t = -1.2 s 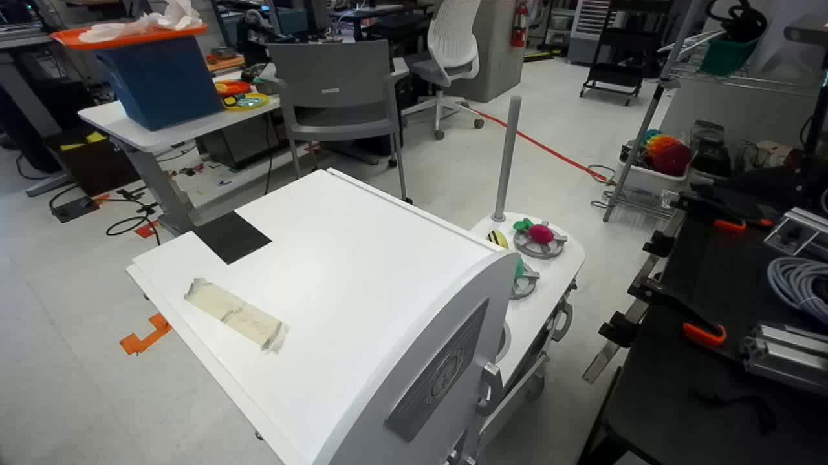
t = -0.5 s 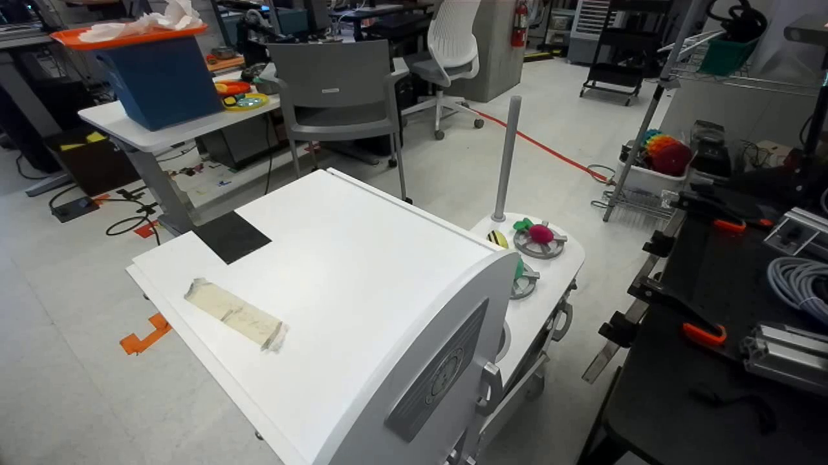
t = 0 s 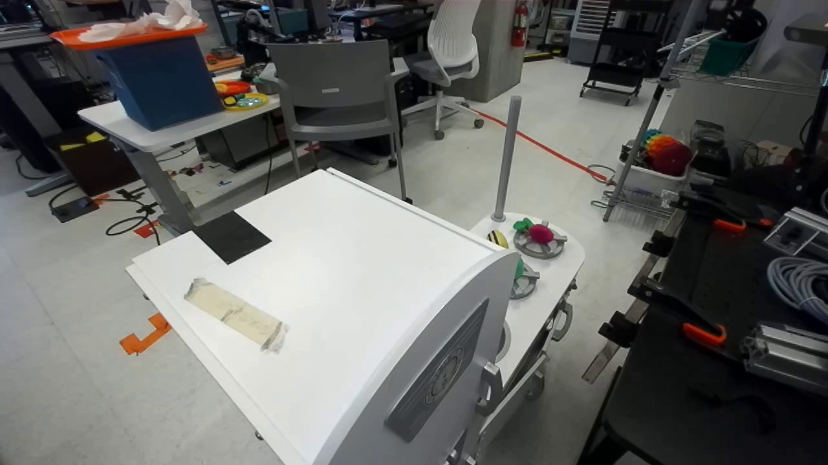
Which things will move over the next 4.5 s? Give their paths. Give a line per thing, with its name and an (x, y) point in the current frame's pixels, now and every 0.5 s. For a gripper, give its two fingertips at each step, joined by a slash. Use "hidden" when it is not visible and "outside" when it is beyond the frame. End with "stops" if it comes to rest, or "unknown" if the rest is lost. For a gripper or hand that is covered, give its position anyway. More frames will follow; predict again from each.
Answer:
magenta plush radish with green leaves: (537, 232) (537, 232) (537, 232) (538, 232) (541, 232) (544, 231) (558, 245) (563, 263) (555, 273) (552, 275)
gripper: (741, 10)/(713, 29) (639, 106)/(609, 119) (586, 167)/(557, 183) (564, 211)/(538, 228) (552, 223)/(533, 237) (548, 230)/(542, 235) (556, 237)/(553, 240) (571, 268)/(569, 272) (554, 269)/(547, 278) (559, 255)/(544, 276)

